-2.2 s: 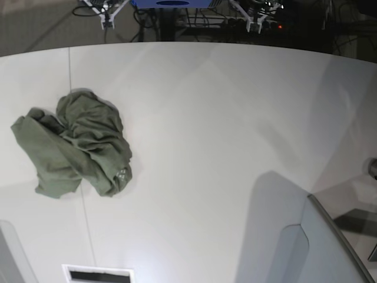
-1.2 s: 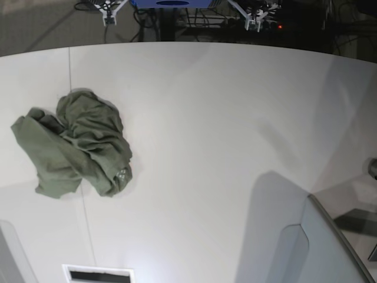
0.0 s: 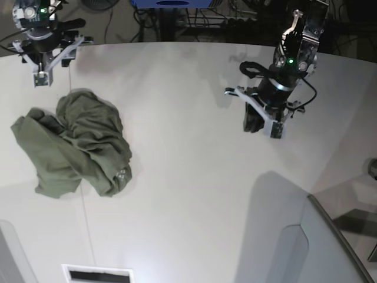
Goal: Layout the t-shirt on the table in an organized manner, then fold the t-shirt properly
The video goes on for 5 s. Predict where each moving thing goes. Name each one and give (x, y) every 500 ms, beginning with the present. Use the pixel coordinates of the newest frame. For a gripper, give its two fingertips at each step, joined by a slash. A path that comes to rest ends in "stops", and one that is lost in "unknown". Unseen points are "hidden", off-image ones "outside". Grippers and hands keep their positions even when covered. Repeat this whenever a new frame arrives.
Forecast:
olive green t-shirt: (78, 144) (78, 144) (78, 144) (78, 144) (78, 144) (78, 144) (78, 144) (78, 144) (78, 144) (78, 144) (96, 134)
robot's left gripper: (249, 128)/(245, 127) (195, 147)/(170, 139) (146, 150)/(122, 138) (141, 166)/(117, 159) (138, 158)/(122, 154) (128, 153)/(107, 146) (111, 152)/(111, 152) (154, 159)/(154, 159) (191, 139)/(190, 138) (233, 123)/(233, 123) (235, 123)/(235, 123)
robot's right gripper: (70, 68)/(52, 69) (88, 80)/(68, 86) (79, 86)/(48, 92) (79, 92)/(49, 97) (79, 93)/(49, 98) (79, 92)/(49, 97) (78, 93)/(47, 99) (78, 102)/(48, 108) (78, 120)/(48, 125) (68, 163)/(67, 163) (91, 147)/(90, 147)

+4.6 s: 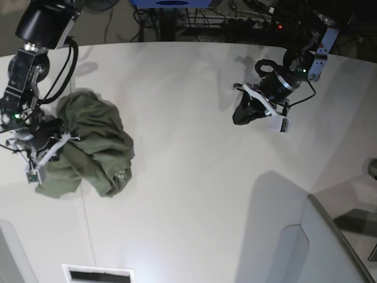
olive green t-shirt: (78, 144) (101, 132) (114, 123) (116, 121) (128, 133) (151, 164) (173, 195) (138, 191) (122, 192) (124, 195) (120, 195)
robot's left gripper: (237, 122)/(237, 122) (229, 127)/(229, 127) (195, 130)/(181, 127) (180, 125)/(160, 118) (162, 121)/(157, 119) (192, 167)/(190, 167) (134, 247)/(133, 246) (46, 274)/(45, 273) outside outside (79, 213)/(78, 212)
robot's right gripper: (61, 163)/(60, 163) (104, 142)/(103, 142) (102, 128)/(101, 128) (108, 128)/(107, 128) (112, 127)/(111, 128) (103, 150)/(101, 151) (57, 140)/(55, 140) (42, 113)/(41, 113) (51, 115)/(49, 115) (74, 118)/(73, 118) (74, 106)/(73, 106)

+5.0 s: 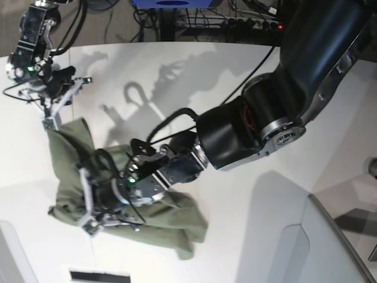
olive green t-shirt: (120, 195) (120, 195) (120, 195) (120, 196) (120, 196) (120, 196) (120, 196) (120, 196) (120, 195) (125, 180) (134, 157)
robot's left gripper: (79, 213)/(78, 212) (77, 199)/(76, 198) (41, 176)/(30, 157) (140, 204)/(139, 204) (134, 213)/(134, 213) (138, 197)/(137, 197) (158, 172)/(158, 172) (246, 159)/(246, 159) (253, 150)/(253, 150) (256, 158)/(256, 158) (237, 190)/(237, 190)
robot's right gripper: (74, 106)/(73, 106) (83, 120)/(81, 121) (98, 118)/(97, 118) (90, 140)/(89, 141) (81, 153)/(80, 153) (72, 136)/(70, 136) (75, 168)/(73, 168) (129, 197)/(128, 197) (129, 183)/(128, 183) (155, 155)/(155, 155) (147, 112)/(147, 112)

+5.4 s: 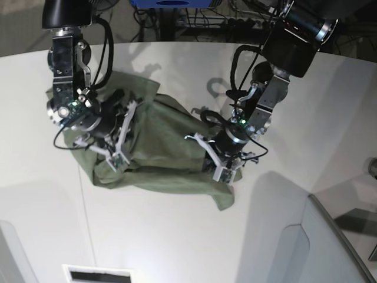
olive green t-shirt: (141, 139) (141, 139) (141, 139) (141, 140) (160, 141) (163, 141) (161, 140) (162, 140) (163, 140) (164, 141) (156, 133)
robot's left gripper: (208, 169)/(208, 169) (224, 146)/(224, 146) (227, 163)/(226, 163) (216, 161)/(216, 161) (265, 148)/(265, 148) (267, 151)/(267, 151) (263, 169)/(263, 169) (264, 152)/(264, 152) (262, 150)/(262, 150) stops
robot's right gripper: (138, 139)/(135, 141) (142, 142)/(120, 151) (145, 140)/(126, 147) (133, 143)/(131, 144) (82, 175)/(80, 175) (58, 187)/(45, 190) (120, 184)/(95, 193) (157, 162)/(133, 171) (154, 162)/(147, 164) (127, 163)/(126, 163) (63, 120)/(62, 120)

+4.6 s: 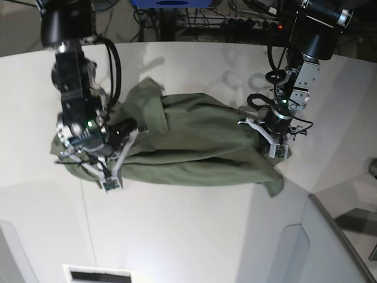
olive green t-shirt: (166, 140) (154, 131) (145, 124) (143, 121) (145, 120) (150, 119) (154, 118) (151, 118) (147, 119) (148, 114) (149, 109)
robot's left gripper: (262, 148)/(262, 148) (262, 148)/(262, 148) (261, 148)/(261, 148) (260, 164)/(260, 164) (230, 160)/(230, 160) (238, 137)/(237, 137) (233, 147)/(233, 147) (234, 143)/(234, 143) (234, 144)/(234, 144) (220, 159)/(219, 159) (212, 166)/(212, 166)
robot's right gripper: (121, 156)/(119, 157) (50, 108)/(49, 108) (35, 75)/(34, 75) (30, 97)/(10, 89) (70, 152)/(58, 152) (68, 169)/(45, 169) (121, 176)/(98, 183) (118, 165)/(109, 167) (105, 175)/(104, 176) (110, 106)/(109, 107) (118, 98)/(103, 103)

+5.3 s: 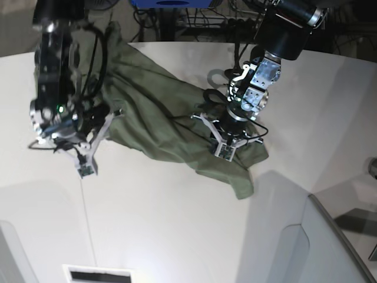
olive green t-shirt: (148, 106) (148, 105) (153, 104) (157, 104) (157, 104) (161, 101) (160, 98) (161, 98) (168, 97) (178, 102) (184, 112)
robot's left gripper: (215, 151)/(215, 151) (214, 148)/(214, 148) (230, 145)/(230, 145) (241, 146)/(241, 146) (241, 145)/(241, 145) (258, 134)/(258, 134) (260, 126)/(260, 126) (261, 142)/(261, 142) (227, 147)/(227, 147) (272, 142)/(272, 142) (275, 155)/(275, 155)
robot's right gripper: (106, 139)/(90, 144) (94, 131)/(80, 136) (68, 137)/(67, 137) (99, 140)/(75, 146) (93, 134)/(92, 134) (56, 130)/(55, 130) (64, 94)/(62, 94) (53, 110)/(33, 108) (107, 114)/(87, 119) (131, 93)/(113, 97) (121, 102)/(101, 105)

